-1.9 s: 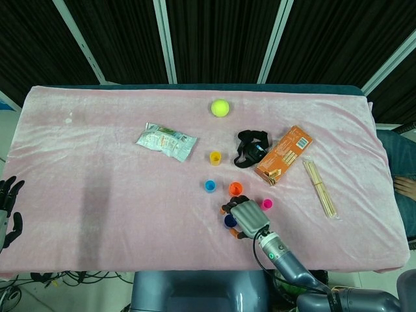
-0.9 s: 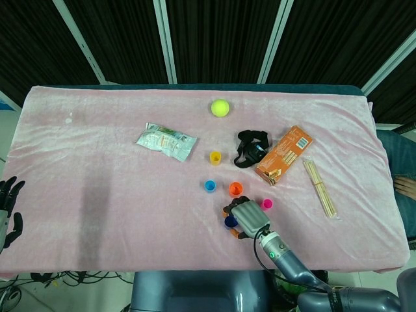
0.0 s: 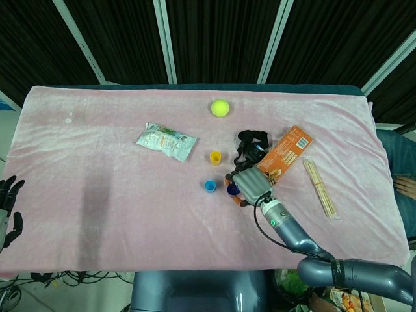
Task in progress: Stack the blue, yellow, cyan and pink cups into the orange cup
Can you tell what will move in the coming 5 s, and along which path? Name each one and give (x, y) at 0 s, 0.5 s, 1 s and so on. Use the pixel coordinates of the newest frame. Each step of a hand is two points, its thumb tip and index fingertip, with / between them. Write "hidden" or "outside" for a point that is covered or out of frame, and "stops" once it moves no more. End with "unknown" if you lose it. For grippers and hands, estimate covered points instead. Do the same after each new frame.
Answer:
yellow cup: (215, 158) (215, 158) (215, 158) (215, 158) (215, 158) (215, 158) (216, 158) (216, 157) (225, 164) (231, 176) (237, 187)
left robot hand: (17, 213)/(24, 181) (16, 212)/(23, 180) (15, 212)/(22, 180) (15, 212)/(21, 180) (13, 211)/(18, 179) (11, 211)/(16, 178) (10, 211)/(15, 178) (11, 211)/(16, 179) (13, 211)/(18, 179) stops
right robot hand: (234, 198)/(227, 183) (236, 194)/(230, 180) (239, 190)/(230, 165) (236, 175)/(227, 144) (225, 165)/(217, 138) (217, 166)/(209, 143) (216, 167)/(211, 151) (216, 164)/(211, 150) (226, 172)/(220, 157) (233, 183)/(226, 169) (239, 194)/(231, 181)

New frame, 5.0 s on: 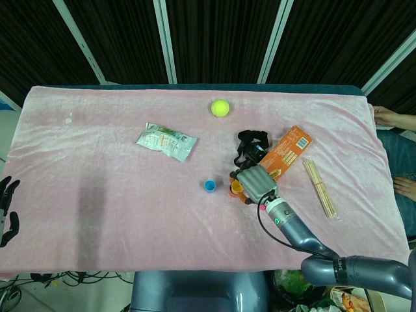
cyan cup: (210, 187) (210, 187) (210, 187) (210, 187) (210, 187) (210, 187) (210, 186) (216, 182) (228, 182) (236, 185) (236, 187)
right robot hand: (239, 194)/(231, 181) (239, 195)/(229, 175) (236, 195)/(223, 169) (224, 194)/(210, 168) (216, 195)/(204, 171) (213, 194)/(204, 177) (213, 192)/(205, 179) (218, 188)/(212, 175) (230, 188)/(223, 174) (238, 191)/(232, 177) (243, 196)/(232, 173)
human hand on the left: (395, 177)/(393, 181) (399, 197)/(397, 201) (404, 216)/(402, 220) outside (409, 235)/(408, 240) (406, 196)/(396, 196) (407, 199)/(396, 198) (405, 197)/(397, 197) (404, 199)/(400, 203) (399, 186)/(396, 190) (399, 174)/(394, 178)

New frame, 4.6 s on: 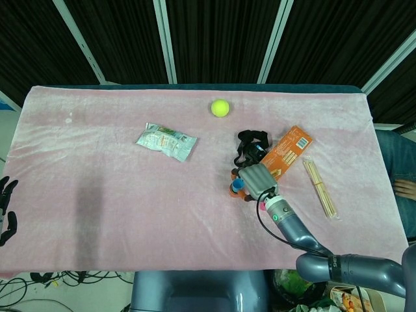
pink cup: (266, 205) (266, 205) (266, 205) (266, 205) (266, 204) (264, 200) (245, 185) (241, 186) (239, 186) stops
right robot hand: (239, 192)/(233, 178) (244, 198)/(231, 172) (256, 207)/(244, 182) (265, 215)/(256, 191) (265, 212)/(259, 196) (264, 206)/(259, 194) (246, 192)/(240, 179) (243, 192)/(237, 180) (241, 192)/(235, 180) (242, 193)/(231, 175) (250, 189)/(237, 164)
human hand on the left: (396, 180)/(395, 184) (399, 173)/(394, 176) stops

